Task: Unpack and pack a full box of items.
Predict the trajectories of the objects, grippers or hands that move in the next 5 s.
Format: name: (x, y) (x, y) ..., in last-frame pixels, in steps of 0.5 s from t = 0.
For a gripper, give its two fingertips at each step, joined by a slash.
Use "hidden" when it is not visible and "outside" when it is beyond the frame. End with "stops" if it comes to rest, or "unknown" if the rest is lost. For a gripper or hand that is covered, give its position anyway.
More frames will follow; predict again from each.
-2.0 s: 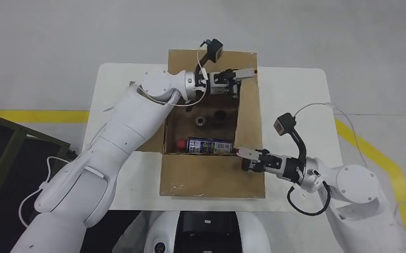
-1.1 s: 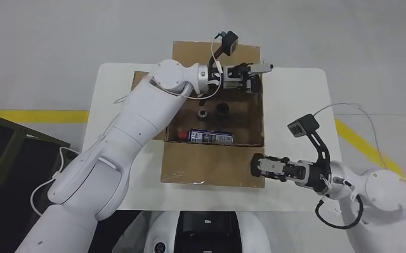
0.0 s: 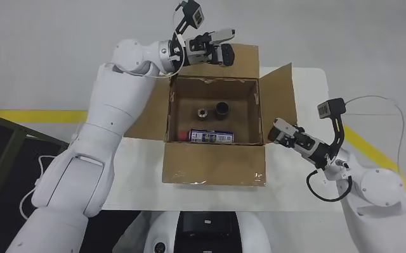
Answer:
robot's left gripper: (234, 56)/(233, 32) (195, 64)/(183, 42) (160, 70)/(141, 51) (121, 71)/(97, 52) (102, 69)/(74, 49) stops
robot's right gripper: (277, 121)/(268, 127) (283, 111)/(275, 120) (292, 103)/(285, 115) (282, 100)/(280, 112) (267, 100)/(271, 113) (253, 106)/(258, 117) (270, 91)/(276, 99) (216, 111)/(235, 100) (198, 123)/(226, 100) stops

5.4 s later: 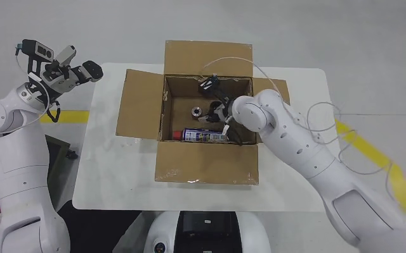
black cylindrical tube: (216, 109) (216, 109) (216, 109) (213, 108) (218, 105) (224, 103) (233, 99) (262, 88) (291, 81) (314, 88) (326, 100)
robot's right gripper: (197, 122)/(224, 101) (199, 118)/(226, 100) (204, 115)/(221, 105) (204, 112)/(216, 105) (204, 109)/(217, 101) (209, 109)/(222, 99) (222, 101)/(237, 92) (245, 87)/(261, 81) (284, 78)/(301, 76) (308, 81)/(325, 83) (321, 95)/(337, 98)

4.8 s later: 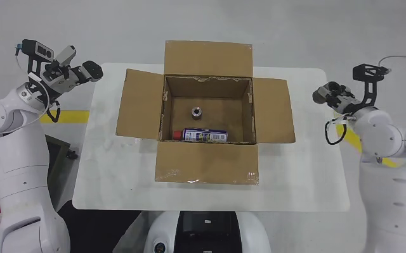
black cylindrical tube: (325, 93) (326, 111) (320, 119) (314, 122) (314, 123) (314, 123) (314, 123) (314, 123) hidden (314, 123) (314, 123)
robot's right gripper: (319, 88)/(335, 90) (320, 106)/(336, 110) (313, 115)/(328, 119) (307, 117)/(323, 120) (302, 117)/(330, 122) (308, 97)/(345, 103) (275, 80)/(313, 73) (229, 98)/(261, 75) (200, 117)/(227, 88) (183, 127)/(207, 97) (182, 124)/(205, 96)

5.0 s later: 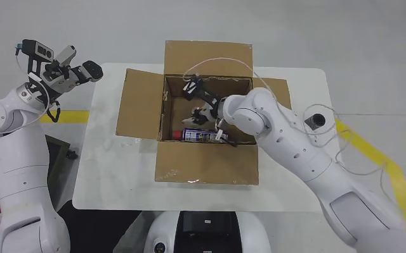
small silver metal cylinder: (197, 113) (197, 113) (197, 113) (197, 113) (200, 106) (205, 103) (210, 99) (225, 92) (250, 92) (285, 95) (313, 106)
robot's right gripper: (182, 124)/(205, 96) (181, 121)/(202, 97) (188, 118)/(200, 104) (190, 117)/(200, 107) (193, 112)/(199, 105) (194, 109)/(201, 102) (200, 106)/(208, 99) (216, 94)/(225, 88) (241, 95)/(250, 90) (279, 93)/(289, 90) (305, 105)/(316, 103)

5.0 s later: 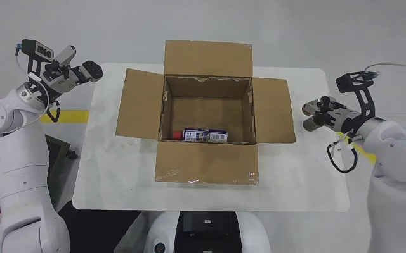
small silver metal cylinder: (313, 106) (323, 121) (319, 128) (316, 135) (313, 139) (311, 137) (311, 137) (311, 137) (311, 137) (311, 137) hidden
robot's right gripper: (305, 105)/(316, 103) (315, 121)/(326, 120) (312, 134)/(323, 135) (308, 139)/(318, 140) (306, 136)/(316, 137) (304, 135)/(314, 136) (303, 134)/(318, 135) (303, 124)/(342, 126) (302, 99)/(344, 96) (258, 90)/(296, 69) (217, 113)/(246, 84)

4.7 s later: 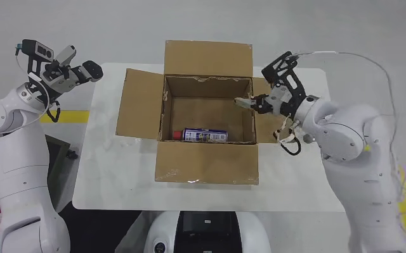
blue spray can with red cap: (200, 136) (200, 136) (200, 136) (200, 136) (200, 136) (200, 136) (200, 136) (200, 136) (202, 133) (203, 127) (202, 125)
robot's right gripper: (234, 102)/(268, 76) (210, 121)/(236, 92) (191, 130)/(212, 99) (190, 128)/(209, 96) (190, 128)/(209, 96) (190, 127)/(207, 95) (188, 141)/(197, 107) (188, 147)/(196, 115) (190, 146)/(198, 121) (188, 136)/(195, 116) (189, 127)/(195, 112)

